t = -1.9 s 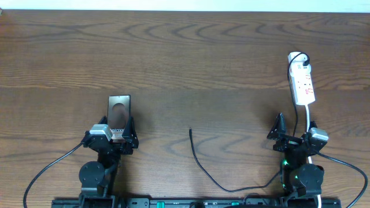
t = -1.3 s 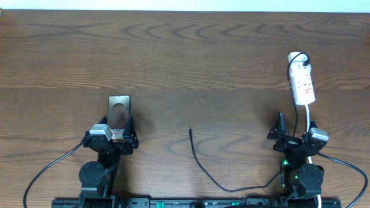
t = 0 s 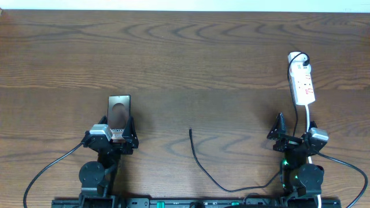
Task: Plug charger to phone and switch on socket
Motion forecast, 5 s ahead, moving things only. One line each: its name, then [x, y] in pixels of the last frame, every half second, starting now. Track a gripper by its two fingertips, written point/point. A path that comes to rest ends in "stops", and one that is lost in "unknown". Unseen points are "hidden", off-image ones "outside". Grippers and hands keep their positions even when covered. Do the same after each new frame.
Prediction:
robot's left gripper: [108, 118]/[132, 118] [108, 118]/[132, 118] [108, 118]/[131, 118] [109, 118]/[132, 118] [90, 95]/[120, 97] [100, 73]/[127, 77] [118, 88]/[130, 90] [111, 88]/[138, 91] [113, 100]/[140, 102] [109, 99]/[136, 99] [106, 111]/[133, 109]

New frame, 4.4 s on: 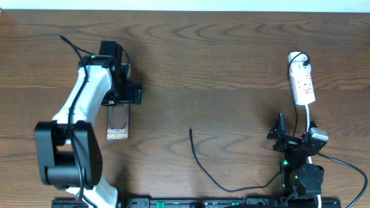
robot's left gripper: [110, 100]/[137, 100] [107, 110]/[133, 109] [107, 113]/[133, 111] [107, 119]/[134, 117] [107, 121]/[134, 120] [108, 118]/[134, 117] [108, 117]/[134, 117] [109, 117]/[135, 117] [110, 119]/[136, 119] stops

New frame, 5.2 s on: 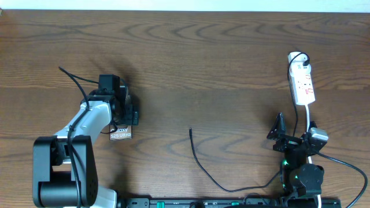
Galaxy smartphone: [121, 117] [122, 117] [122, 117] [122, 117] [122, 117] [122, 117] [123, 117] [124, 118] [129, 105] [140, 88] [156, 91]
robot's left gripper: [112, 118]/[135, 118] [113, 118]/[134, 118] [113, 118]/[134, 118] [114, 118]/[133, 118] [114, 118]/[133, 118] [114, 118]/[133, 118] [114, 118]/[133, 118] [115, 118]/[133, 118] [120, 98]/[139, 99] [133, 90]/[148, 83] [159, 104]/[160, 83]

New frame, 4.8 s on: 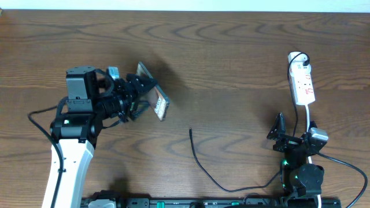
Galaxy smartphone: [153, 91] [161, 91] [156, 88] [156, 88] [141, 101] [126, 114] [123, 121] stops
robot's left gripper: [151, 99]/[156, 82] [161, 98]/[158, 75] [157, 97]/[153, 73] [157, 97]/[153, 73] [152, 94]/[151, 72] [118, 122]/[125, 102] [120, 129]/[128, 110] [122, 127]/[129, 108] stops
robot's right gripper: [281, 114]/[311, 122] [281, 114]/[311, 122] [281, 114]/[311, 122] [281, 114]/[311, 122] [281, 114]/[311, 122] [281, 114]/[311, 122] [281, 114]/[311, 122] [280, 109]/[311, 112] [252, 86]/[280, 80] [213, 68]/[214, 68] [172, 96]/[177, 102]

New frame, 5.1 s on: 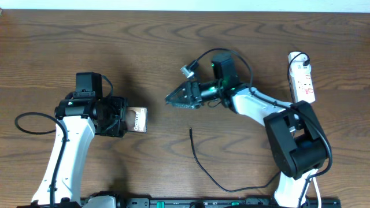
Galaxy smartphone: [124, 118] [134, 120] [138, 120] [143, 122] [145, 121] [145, 121] [145, 121] [147, 120] [149, 119] [157, 113] [179, 87]
robot's left gripper: [125, 127]/[128, 106] [134, 129]/[135, 108] [138, 130]/[137, 109] [143, 131]/[143, 110] [145, 131]/[143, 110] [145, 131]/[143, 111] [145, 131]/[143, 111] [145, 132]/[143, 111] [146, 130]/[145, 108] [152, 115]/[159, 92] [146, 102]/[156, 84]
robot's right gripper: [166, 100]/[172, 104] [151, 113]/[160, 115] [142, 122]/[154, 123] [144, 122]/[151, 122] [146, 122]/[150, 122] [145, 122]/[149, 122] [145, 122]/[146, 122] [145, 122]/[145, 122] [146, 120]/[147, 120] [159, 113]/[159, 113] [185, 86]/[185, 86]

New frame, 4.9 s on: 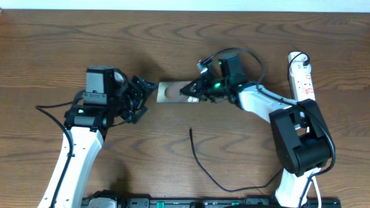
Galaxy smartphone: [179, 92] [182, 66] [174, 60] [168, 66] [156, 75] [153, 76] [145, 76] [143, 77] [140, 77] [140, 77] [125, 78]
robot's left gripper: [146, 104]/[156, 85] [146, 85]/[152, 69] [149, 83]/[149, 68] [144, 79]/[143, 64] [142, 79]/[140, 63] [139, 77]/[136, 60] [137, 75]/[134, 61] [136, 71]/[135, 66] [136, 70]/[135, 67] [136, 69]/[136, 68] [136, 72]/[136, 71]
robot's right gripper: [181, 91]/[181, 91] [188, 64]/[188, 64] [179, 59]/[179, 59] [173, 64]/[173, 64] [156, 75]/[156, 75] [153, 76]/[153, 76] [147, 77]/[147, 77] [147, 77]/[147, 78] [145, 78]/[145, 78] [144, 78]/[145, 78] [141, 69]/[145, 89]

